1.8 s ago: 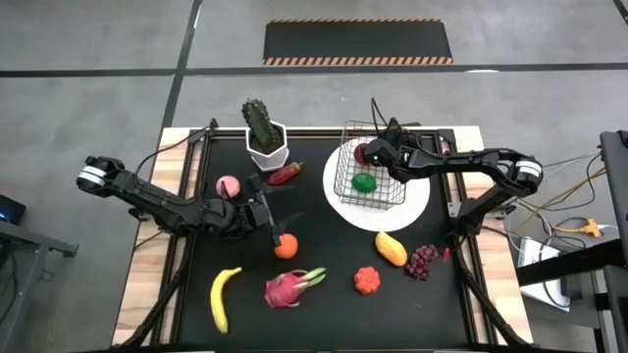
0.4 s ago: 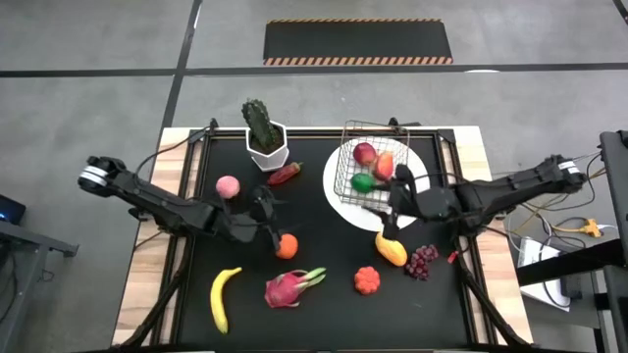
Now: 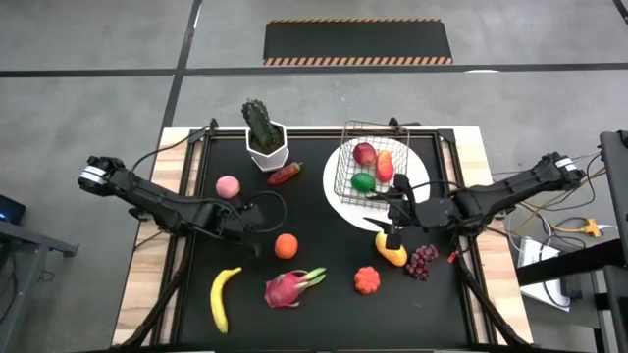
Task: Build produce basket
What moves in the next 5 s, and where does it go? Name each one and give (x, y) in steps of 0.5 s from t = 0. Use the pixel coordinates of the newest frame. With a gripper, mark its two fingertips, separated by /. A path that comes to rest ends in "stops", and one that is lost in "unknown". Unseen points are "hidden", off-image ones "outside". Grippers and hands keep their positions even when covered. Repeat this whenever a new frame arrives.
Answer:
left gripper: (261, 239)/(258, 210) (241, 232)/(241, 205) (234, 208)/(235, 180) (230, 200)/(231, 175) (229, 199)/(230, 175) (229, 198)/(231, 176) (234, 199)/(228, 176) (231, 199)/(228, 176) (231, 198)/(229, 177) (237, 197)/(234, 176) (264, 203)/(260, 182)

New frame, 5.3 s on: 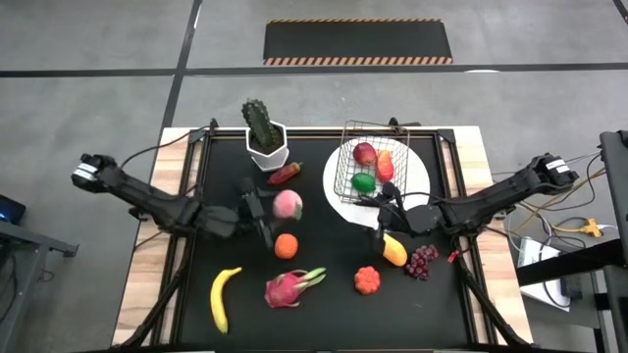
pink peach: (287, 205) (302, 210) (316, 214) (328, 217) (327, 214) (330, 212) (344, 192) (349, 183) (354, 173) (358, 164) (360, 168)
left gripper: (291, 215)/(286, 193) (304, 220)/(299, 198) (317, 225)/(311, 203) (327, 230)/(320, 206) (327, 234)/(318, 203) (328, 228)/(319, 199) (329, 219)/(318, 192) (329, 218)/(318, 192) (329, 218)/(318, 192) (330, 218)/(318, 192) (312, 227)/(304, 201)
right gripper: (353, 227)/(359, 196) (346, 228)/(349, 198) (338, 230)/(339, 200) (331, 231)/(331, 201) (329, 227)/(331, 200) (329, 223)/(334, 198) (341, 201)/(349, 180) (345, 192)/(353, 172) (350, 183)/(357, 163) (354, 174)/(360, 154) (357, 191)/(361, 169)

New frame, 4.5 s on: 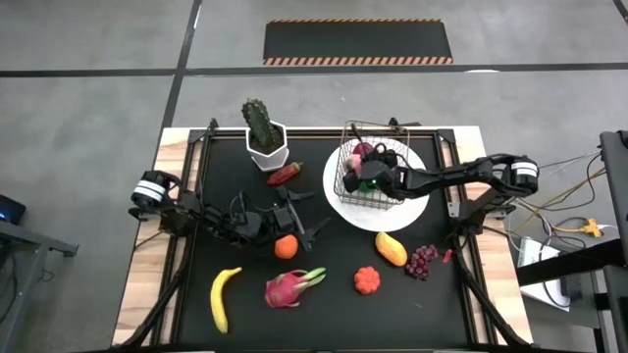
pink peach: (358, 164) (360, 168) (361, 172) stops
black grape bunch: hidden hidden hidden hidden hidden hidden hidden (263, 216) (291, 212) (317, 219) (326, 220)
green lime: (367, 184) (371, 186) (375, 188) stops
left gripper: (330, 218)/(318, 192) (312, 227)/(304, 201) (295, 237)/(290, 210) (278, 246)/(277, 220) (258, 242)/(259, 217) (238, 238)/(241, 215) (245, 232)/(246, 216) (266, 222)/(264, 211) (292, 218)/(290, 209) (317, 223)/(315, 213) (323, 223)/(321, 213)
right gripper: (354, 174)/(360, 154) (357, 191)/(361, 169) (359, 209)/(363, 184) (362, 227)/(364, 199) (361, 228)/(363, 200) (359, 229)/(361, 201) (359, 230)/(360, 202) (355, 232)/(356, 204) (344, 238)/(344, 208) (335, 242)/(335, 209) (325, 243)/(328, 209)

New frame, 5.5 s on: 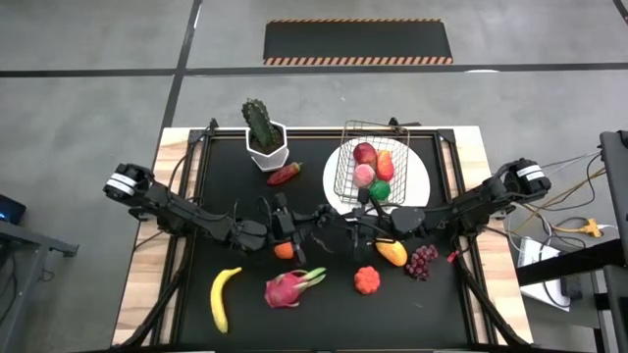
black grape bunch: (325, 219) (323, 215) (325, 218) (327, 223) (329, 228) (331, 224) (333, 221) hidden hidden hidden (383, 146)
left gripper: (323, 223)/(321, 213) (323, 223)/(321, 213) (323, 225)/(322, 215) (324, 228)/(323, 219) (325, 231)/(324, 222) (320, 233)/(318, 219) (312, 232)/(310, 214) (304, 225)/(300, 208) (295, 218)/(290, 202) (291, 216)/(286, 199) (290, 214)/(285, 197)
right gripper: (322, 238)/(325, 211) (324, 233)/(328, 213) (324, 233)/(327, 216) (324, 233)/(325, 218) (323, 233)/(323, 221) (325, 228)/(325, 217) (334, 215)/(335, 205) (353, 192)/(356, 181) (373, 168)/(376, 158) (380, 161)/(386, 146) (365, 176)/(374, 153)

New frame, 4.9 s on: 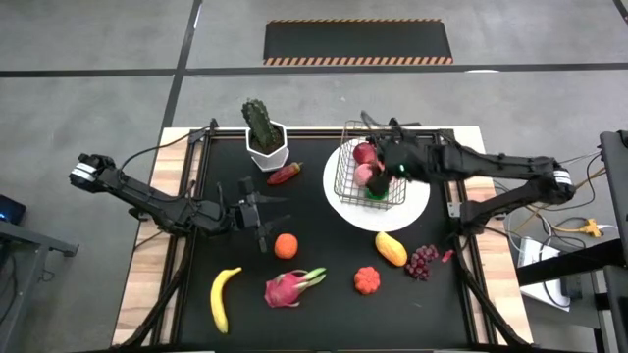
red chili pepper: (285, 174) (285, 174) (285, 174) (285, 174) (285, 174) (284, 174) (283, 175) (283, 179) (283, 184) (296, 191) (346, 183)
left gripper: (291, 216)/(286, 199) (284, 205)/(277, 189) (275, 197)/(267, 181) (264, 194)/(256, 177) stops
right gripper: (371, 175)/(380, 152) (343, 181)/(349, 158) (317, 184)/(322, 162) (296, 182)/(299, 161) (293, 181)/(294, 161) (291, 179)/(291, 163) (291, 176)/(289, 166) (292, 182)/(290, 171) (292, 187)/(290, 176) (306, 195)/(304, 183) (355, 188)/(357, 177)

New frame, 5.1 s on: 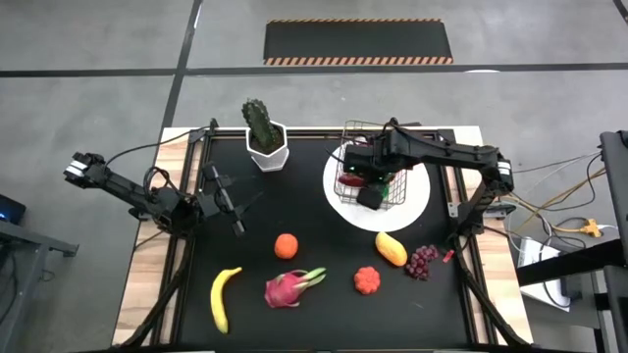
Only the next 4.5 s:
left gripper: (263, 193)/(255, 176) (263, 193)/(255, 176) (263, 193)/(255, 176) (264, 193)/(255, 176) (265, 194)/(256, 177) (270, 198)/(262, 182) (275, 202)/(267, 187) (286, 217)/(281, 201) (290, 244)/(288, 225) (287, 254)/(288, 233)
right gripper: (366, 186)/(368, 175) (373, 187)/(375, 176) (372, 187)/(375, 173) (369, 189)/(375, 168) (365, 193)/(371, 170) (357, 211)/(360, 187) (349, 229)/(348, 204) (346, 241)/(344, 214) stops

